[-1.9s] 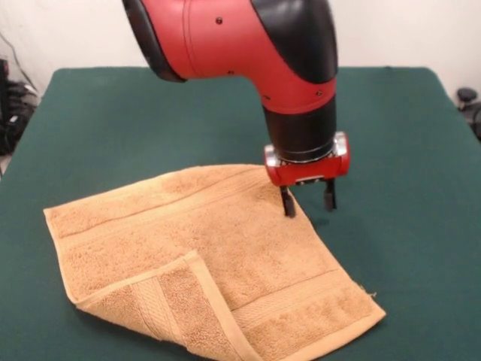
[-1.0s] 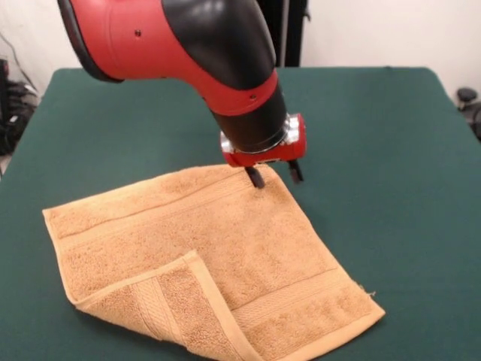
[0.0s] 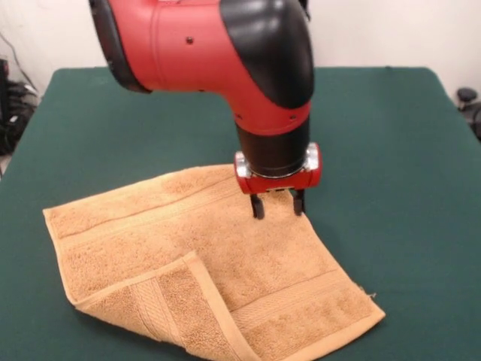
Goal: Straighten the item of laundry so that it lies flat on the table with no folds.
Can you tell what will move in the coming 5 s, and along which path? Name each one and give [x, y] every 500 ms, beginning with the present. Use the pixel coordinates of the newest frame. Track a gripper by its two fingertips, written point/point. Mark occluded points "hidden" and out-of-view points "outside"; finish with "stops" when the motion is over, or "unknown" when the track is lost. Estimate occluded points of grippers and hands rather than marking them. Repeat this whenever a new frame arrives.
orange towel: [212, 262] [212, 262] [212, 262] [212, 262] [212, 262] [212, 262] [212, 262] [210, 265] [208, 267] [206, 270] [199, 281]
gripper: [298, 212]/[268, 215] [296, 217]/[266, 219] [298, 217]/[268, 219] [304, 212]/[272, 213] [289, 204]/[255, 204] [244, 224]/[209, 223] [226, 250]/[189, 247] [206, 296]/[169, 294] [199, 312]/[163, 310] [197, 317]/[160, 316] [178, 352]/[139, 349]

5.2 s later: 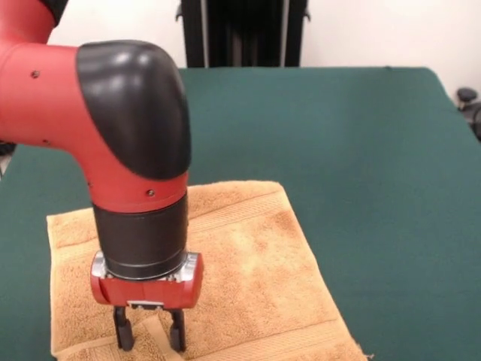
gripper: [176, 354]/[138, 351] [172, 359]/[134, 357] [172, 359]/[135, 357] [174, 347]/[135, 345] [175, 336]/[136, 334] [170, 335]/[131, 333] [160, 357]/[121, 355] [160, 357]/[120, 355] outside/[117, 359] outside outside

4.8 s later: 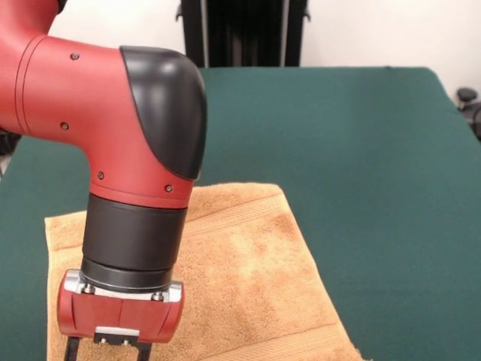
gripper: outside outside [163, 346]/[124, 344] [189, 310]/[153, 309] [192, 310]/[156, 309] [193, 311]/[158, 309] [204, 311]/[170, 309] [205, 312]/[172, 310] [220, 305]/[186, 304] [246, 287]/[213, 286] [270, 271]/[237, 271]

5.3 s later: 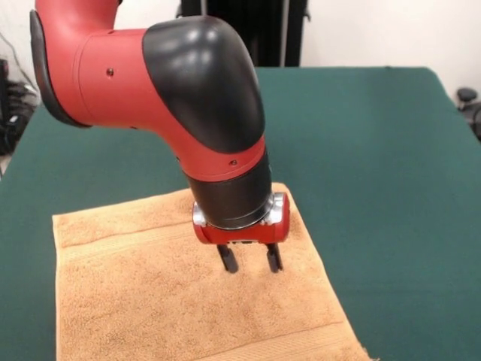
orange towel: [201, 295] [201, 295] [201, 295] [203, 293] [205, 292] [206, 291] [206, 291] [206, 291] [206, 291] [206, 290] [205, 286]
gripper: [275, 270]/[242, 270] [275, 274]/[243, 273] [276, 272]/[245, 271] [283, 260]/[253, 259] [293, 246]/[264, 244] [295, 244]/[266, 242] [295, 244]/[266, 243] [296, 245]/[267, 243] [297, 245]/[267, 243] [296, 241]/[266, 239] [292, 223]/[264, 220]

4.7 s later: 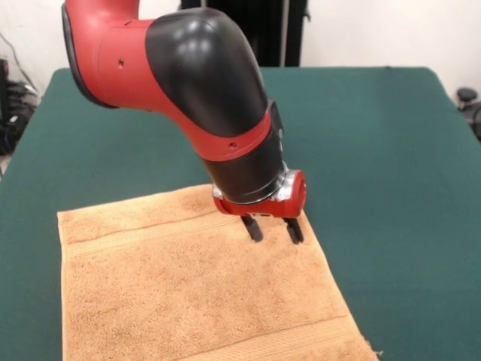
orange towel: [206, 290] [205, 284] [206, 278] stops
gripper: [296, 238]/[266, 236] [291, 214]/[263, 211] [285, 192]/[258, 189] [283, 180]/[257, 176] [281, 172]/[256, 169] [282, 166]/[257, 163] [279, 165]/[254, 161] [276, 164]/[251, 160] [266, 175]/[241, 170] [265, 178]/[239, 173] [249, 187]/[248, 187]

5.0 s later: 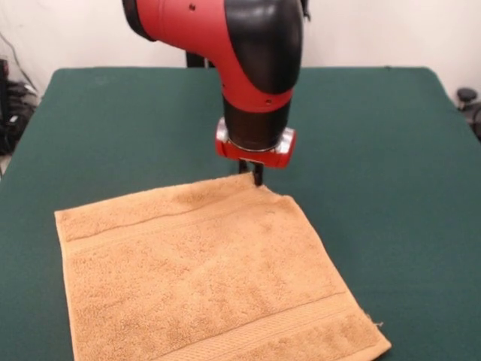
orange towel: [206, 279] [205, 280] [204, 279] [207, 270] [214, 261] [221, 253] [228, 243] [239, 230] [244, 221] [251, 214] [255, 210]
gripper: [258, 182]/[247, 180] [243, 193]/[243, 193] [237, 198]/[237, 198] [244, 168]/[244, 168] [254, 152]/[254, 151] [263, 146]/[263, 146] [269, 140]/[269, 140] [286, 124]/[286, 124] [294, 117]/[293, 116] [298, 113]/[298, 113] [308, 112]/[307, 111]

